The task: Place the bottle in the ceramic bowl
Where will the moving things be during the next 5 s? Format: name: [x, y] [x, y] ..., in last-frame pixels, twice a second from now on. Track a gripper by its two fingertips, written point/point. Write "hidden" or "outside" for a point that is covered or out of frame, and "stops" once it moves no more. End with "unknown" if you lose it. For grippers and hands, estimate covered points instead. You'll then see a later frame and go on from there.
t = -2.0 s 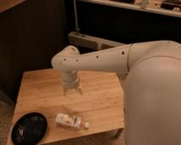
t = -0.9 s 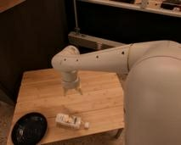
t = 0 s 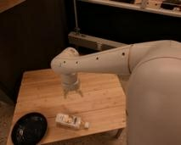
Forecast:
robot's right gripper: [64, 97]/[82, 94] [64, 97]/[82, 94] [65, 101]/[81, 94] [69, 107]/[80, 94] [67, 108]/[75, 93] [64, 112]/[70, 95] [64, 112]/[70, 95] [65, 114]/[70, 96] [69, 113]/[74, 96] [74, 115]/[78, 98] [78, 121]/[81, 104]

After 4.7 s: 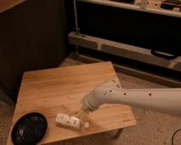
clear plastic bottle with white label: [71, 122] [71, 122] [71, 122] [71, 122] [71, 122] [71, 122] [70, 121] [66, 119] [57, 114] [34, 118] [32, 121]
robot's right gripper: [77, 118]/[80, 101] [78, 123]/[81, 106] [74, 129]/[76, 111] [73, 132]/[75, 114] [75, 130]/[78, 113] [74, 131]/[77, 113] [71, 130]/[74, 115] [71, 123]/[72, 120] [61, 114]/[61, 113] [39, 117]/[39, 115] [35, 129]/[30, 116]

